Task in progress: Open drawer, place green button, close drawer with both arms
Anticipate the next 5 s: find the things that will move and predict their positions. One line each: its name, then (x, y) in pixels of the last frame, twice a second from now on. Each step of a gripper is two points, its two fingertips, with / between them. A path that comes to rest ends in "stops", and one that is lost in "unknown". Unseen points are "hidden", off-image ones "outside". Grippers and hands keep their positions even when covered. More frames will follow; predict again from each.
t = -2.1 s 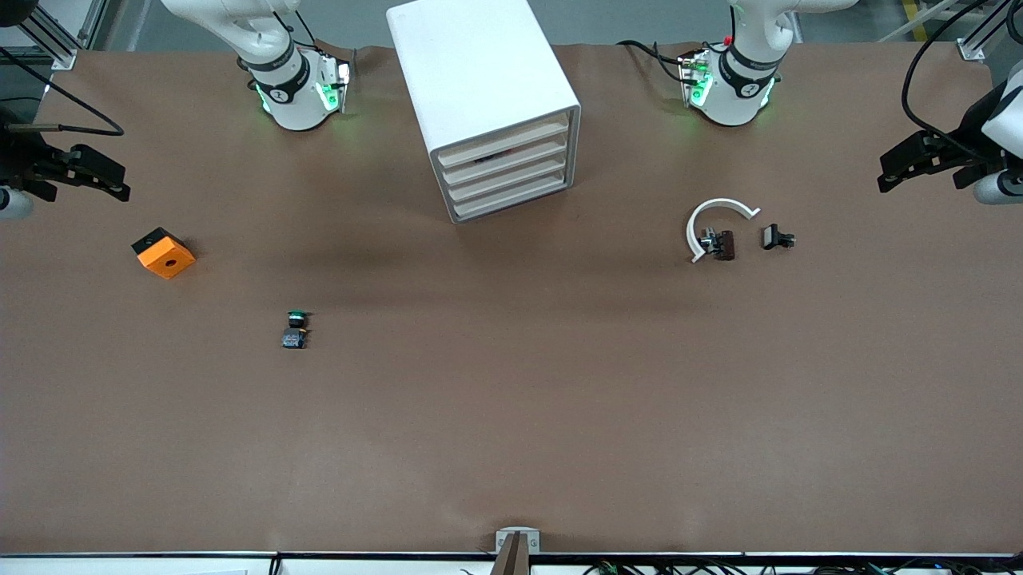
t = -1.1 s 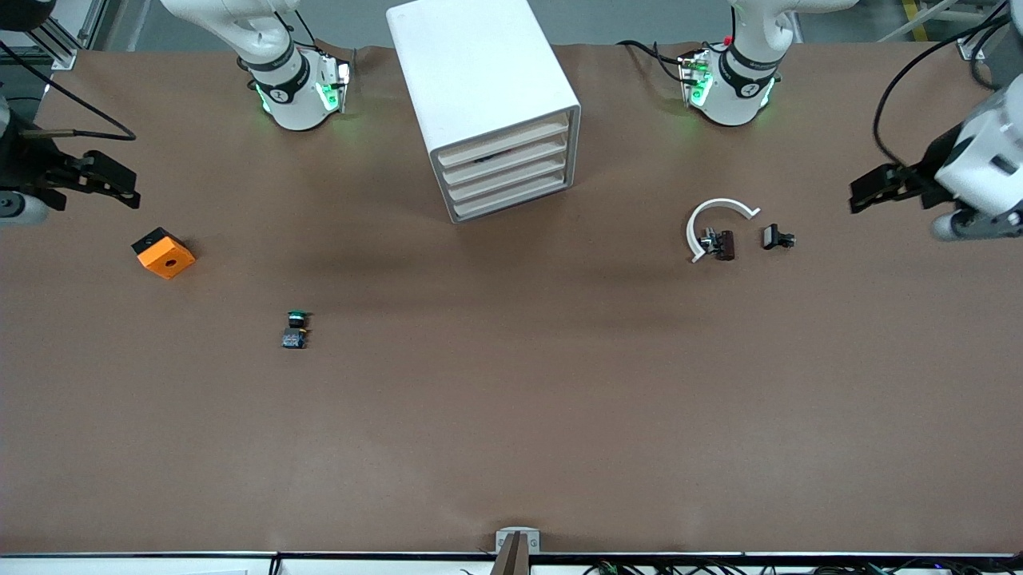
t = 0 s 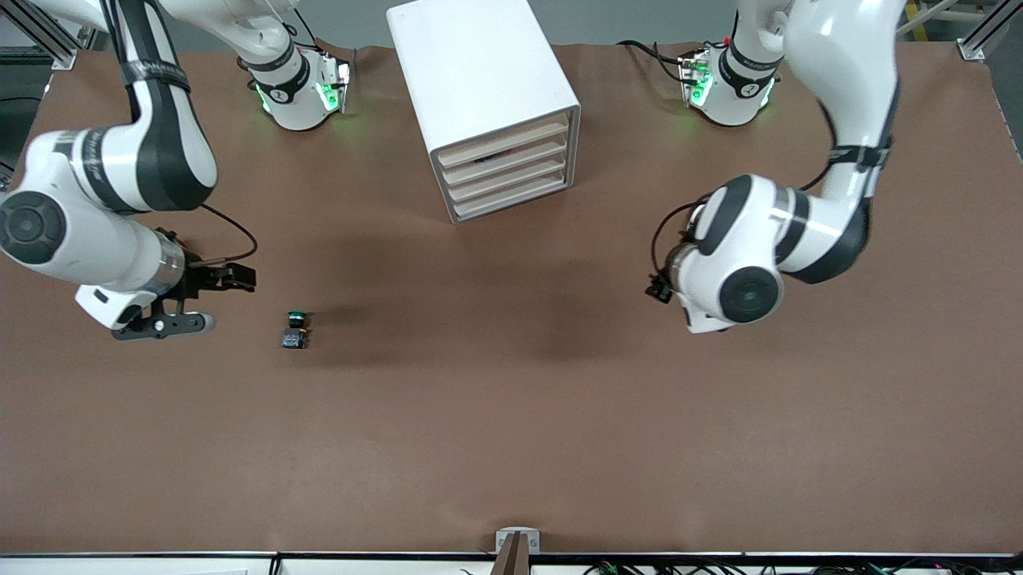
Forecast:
green push button: (296, 329) (296, 329) (296, 329) (296, 329) (296, 329) (296, 329) (296, 329) (296, 329) (297, 326) (309, 296) (324, 259)
white drawer: (499, 152) (499, 152) (499, 152) (499, 152) (499, 152) (499, 152) (503, 162) (516, 193) (519, 200) stops
robot's left gripper: (653, 275)/(679, 235) (582, 256)/(591, 215) (537, 238)/(539, 200) (515, 209)/(514, 177) (511, 192)/(509, 169) (508, 175)/(507, 169) (514, 188)/(514, 184) (530, 222)/(530, 219) (542, 261)/(540, 234) (597, 318)/(591, 278) (678, 356)/(675, 306)
robot's right gripper: (199, 293)/(250, 287) (239, 324)/(284, 320) (268, 342)/(309, 340) (277, 341)/(317, 339) (277, 338)/(316, 336) (277, 338)/(316, 336) (278, 338)/(315, 336) (288, 340)/(306, 339) (288, 339)/(306, 338) (287, 313)/(305, 312) (300, 268)/(319, 271)

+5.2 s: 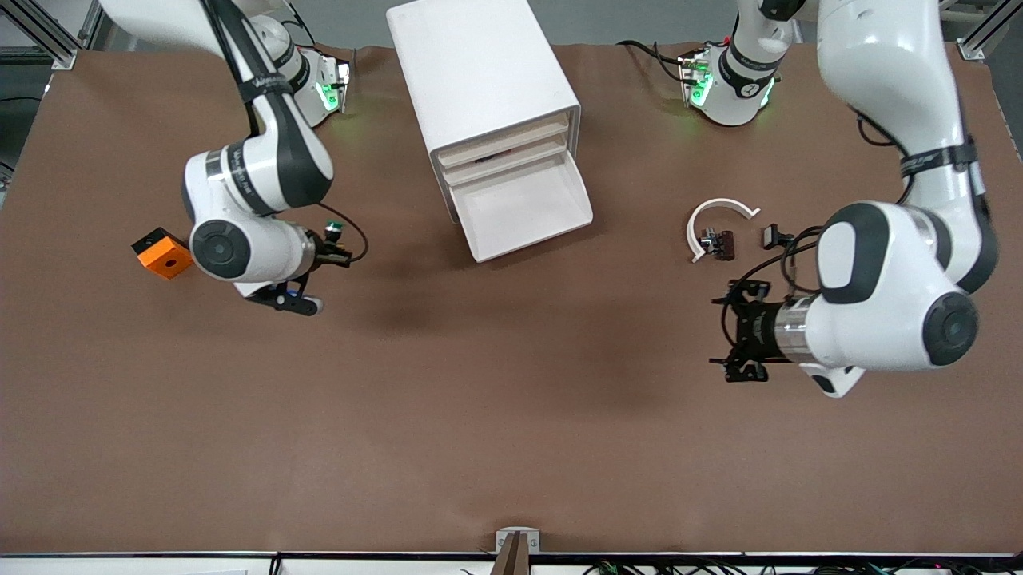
green push button: (331, 243) (386, 219) (448, 201) (500, 198) (513, 208) (519, 214) (519, 214) (518, 214) (518, 214) (518, 214) (510, 202)
robot's left gripper: (713, 359)/(715, 305) (760, 338)/(785, 289) (787, 303)/(829, 267) (780, 284)/(827, 256) (761, 275)/(812, 254) (700, 280)/(749, 266) (649, 275)/(696, 267) (613, 276)/(659, 271) (575, 271)/(617, 264) (550, 264)/(590, 255) (526, 239)/(564, 230)
robot's right gripper: (321, 249)/(340, 253) (375, 220)/(393, 231) (432, 197)/(446, 213) (486, 193)/(496, 209) (501, 198)/(511, 214) (506, 206)/(515, 221) (507, 208)/(517, 223) (503, 197)/(524, 232) (486, 165)/(512, 205) (391, 140)/(431, 177) (273, 150)/(324, 170)

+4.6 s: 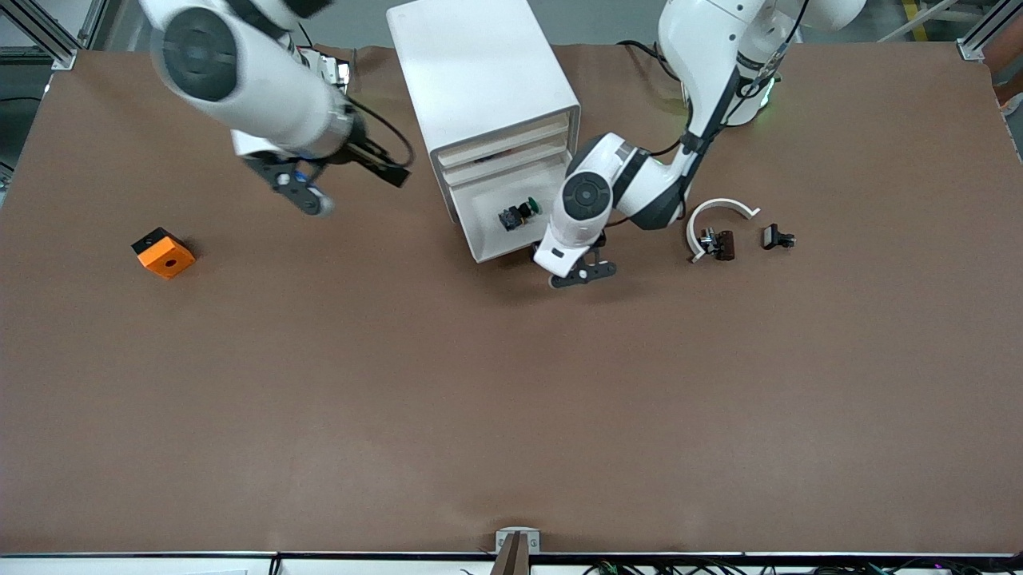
white drawer: (519, 201) (511, 181) (500, 156) stops
robot's left gripper: (544, 258)/(583, 249) (521, 234)/(559, 224) (501, 207)/(537, 195) (498, 200)/(534, 188) (505, 223)/(541, 208) (546, 280)/(582, 260) (624, 315)/(660, 287) (721, 328)/(761, 294) (812, 298)/(859, 267) (878, 255)/(938, 234) (901, 211)/(968, 199)
robot's right gripper: (359, 139)/(402, 173) (257, 154)/(308, 170) (203, 187)/(255, 190) (164, 192)/(216, 191) (122, 194)/(176, 191) (84, 168)/(144, 164) (53, 161)/(120, 156) stops

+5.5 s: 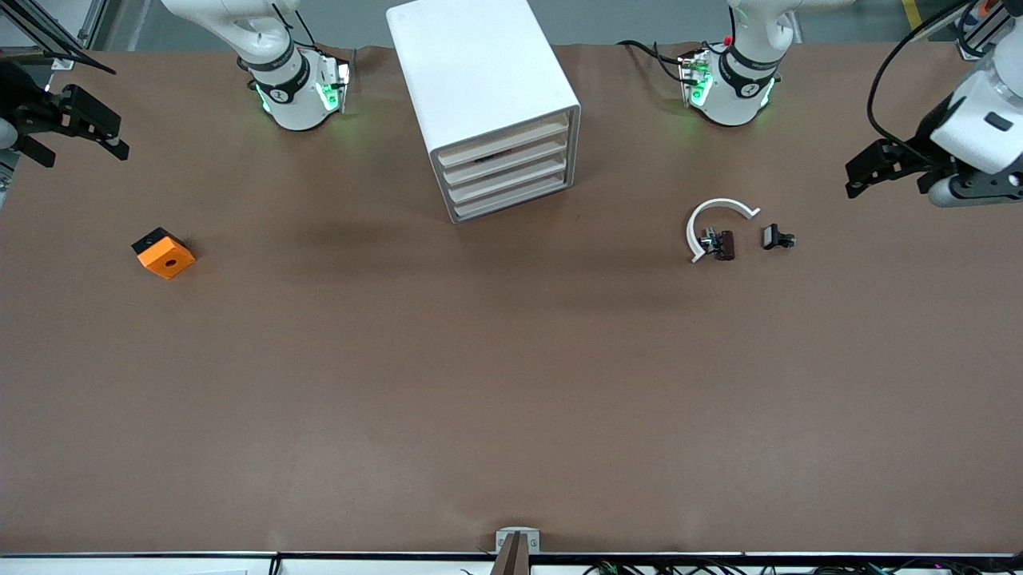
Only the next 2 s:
robot's left gripper: (850, 193)/(916, 189) (847, 182)/(914, 179) (854, 173)/(920, 169) (852, 172)/(919, 171) (861, 172)/(928, 170)

